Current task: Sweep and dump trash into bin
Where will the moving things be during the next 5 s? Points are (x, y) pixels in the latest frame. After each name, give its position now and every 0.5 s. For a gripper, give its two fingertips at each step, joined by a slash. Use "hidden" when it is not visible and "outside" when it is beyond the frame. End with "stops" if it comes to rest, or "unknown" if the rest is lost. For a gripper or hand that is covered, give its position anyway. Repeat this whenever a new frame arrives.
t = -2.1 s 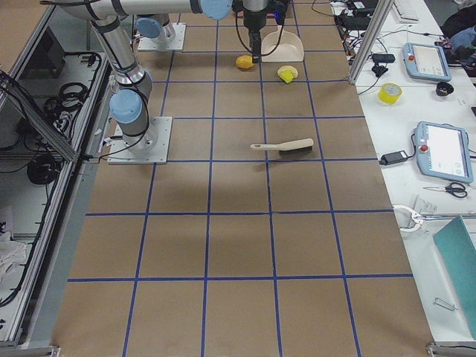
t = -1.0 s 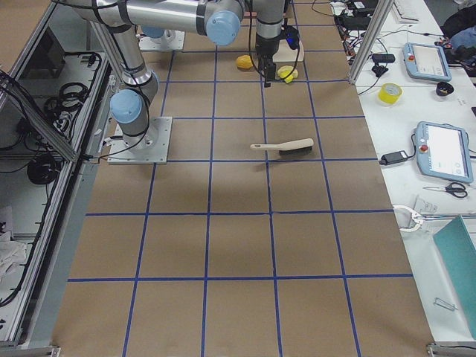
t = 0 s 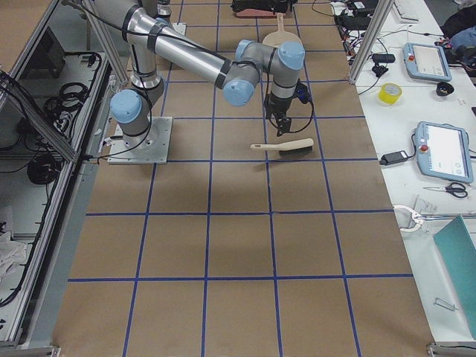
cream hand brush with black bristles: (286, 147) (286, 147) (286, 147) (286, 146) (286, 144) (286, 143) (290, 137) (292, 122) (287, 96) (285, 82) (285, 78)
robot's left gripper: (290, 14)/(275, 16) (291, 23)/(276, 25) (288, 29)/(273, 30) (285, 33)/(271, 33) (285, 35)/(272, 35) (281, 37)/(276, 37) stops
robot's right gripper: (269, 119)/(279, 136) (266, 130)/(275, 146) (265, 135)/(274, 151) (263, 140)/(271, 156) (260, 143)/(266, 156) (261, 148)/(263, 152) (267, 143)/(269, 148) (269, 121)/(270, 126) (263, 95)/(263, 99) (260, 81)/(261, 85) (264, 78)/(265, 82)

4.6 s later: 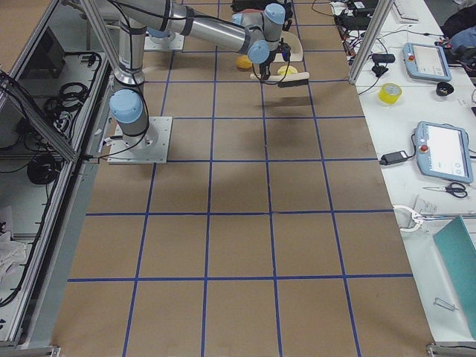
cream hand brush with black bristles: (284, 79) (285, 77) (285, 76) (286, 75) (286, 76) (286, 78) (284, 75) (279, 65) (274, 56) stops
yellow sponge piece: (287, 73) (287, 73) (287, 73) (287, 73) (287, 73) (287, 72) (286, 69) (284, 60) (281, 51) (277, 48) (273, 46)
robot's right gripper: (261, 79)/(262, 83) (264, 76)/(265, 80) (264, 74)/(265, 78) (265, 74)/(267, 78) (266, 73)/(267, 77) (265, 78)/(266, 81) (263, 75)/(264, 78) (259, 66)/(260, 70) (254, 54)/(255, 58) (252, 44)/(252, 47) (252, 48)/(252, 51)

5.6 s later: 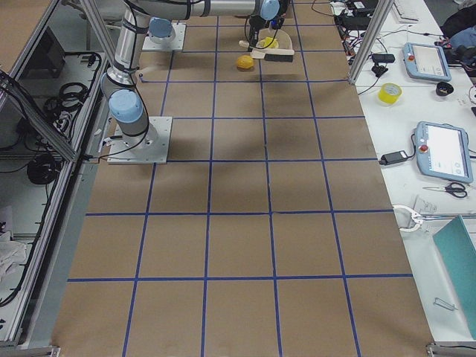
cream hand brush with black bristles: (271, 53) (258, 63) (251, 65) (246, 61) (241, 56) (245, 47) (252, 49) (259, 52) (273, 62) (289, 84) (294, 108)
beige dustpan: (273, 43) (262, 45) (256, 45) (254, 45) (252, 45) (251, 45) (253, 42) (255, 40) (257, 38) hidden hidden
yellow sponge piece: (269, 43) (258, 45) (253, 46) (252, 46) (251, 46) (251, 43) (252, 41) (252, 38) (253, 36) hidden hidden
orange lump: (245, 62) (245, 62) (245, 59) (246, 56) (247, 52) (248, 48) (248, 46) (249, 43) (249, 42) hidden hidden
robot's left gripper: (271, 35)/(269, 35) (260, 36)/(258, 36) (253, 37)/(251, 37) (252, 37)/(251, 37) (252, 37)/(251, 37) (252, 37)/(251, 37) (253, 36)/(251, 36) (254, 35)/(252, 35) (254, 27)/(252, 27) (252, 3)/(251, 3) outside
robot's right gripper: (249, 49)/(249, 52) (236, 58)/(236, 61) (225, 63)/(224, 65) (220, 61)/(219, 64) (222, 50)/(221, 53) (226, 41)/(225, 44) (227, 42)/(226, 45) (234, 46)/(233, 49) (248, 56)/(249, 60) (269, 84)/(269, 88) (275, 114)/(276, 119)

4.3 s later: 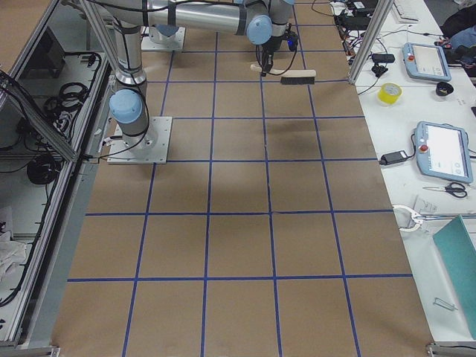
cream hand brush with black bristles: (288, 75) (293, 100) (297, 124) (298, 138) (293, 141) (288, 144) (285, 145) stops
robot's left gripper: (253, 12)/(252, 11) outside outside outside outside outside outside outside outside outside (284, 17)/(283, 17)
robot's right gripper: (262, 72)/(263, 76) (274, 106)/(274, 110) (276, 127)/(276, 131) (271, 139)/(272, 143) (266, 142)/(267, 147) (267, 140)/(267, 149) (269, 136)/(270, 150) (282, 122)/(284, 139) (284, 89)/(289, 105) (272, 79)/(274, 94) (277, 72)/(278, 88)

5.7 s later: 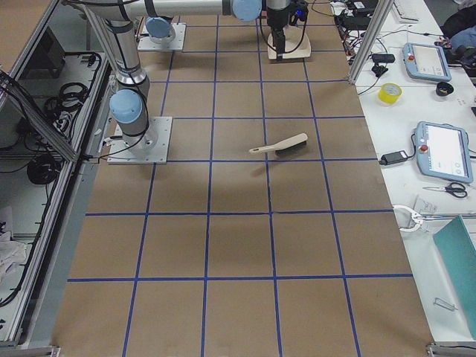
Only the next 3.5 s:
robot's left gripper: (285, 33)/(283, 33) (284, 36)/(283, 36) (287, 35)/(280, 35) (290, 31)/(280, 32) (289, 24)/(279, 28) (278, 3)/(272, 10) outside outside
robot's right gripper: (276, 47)/(279, 61) (271, 45)/(274, 58) (276, 44)/(280, 57) (272, 45)/(275, 58) (262, 37)/(265, 52) (260, 37)/(263, 52) (253, 44)/(256, 58) (250, 44)/(253, 58)

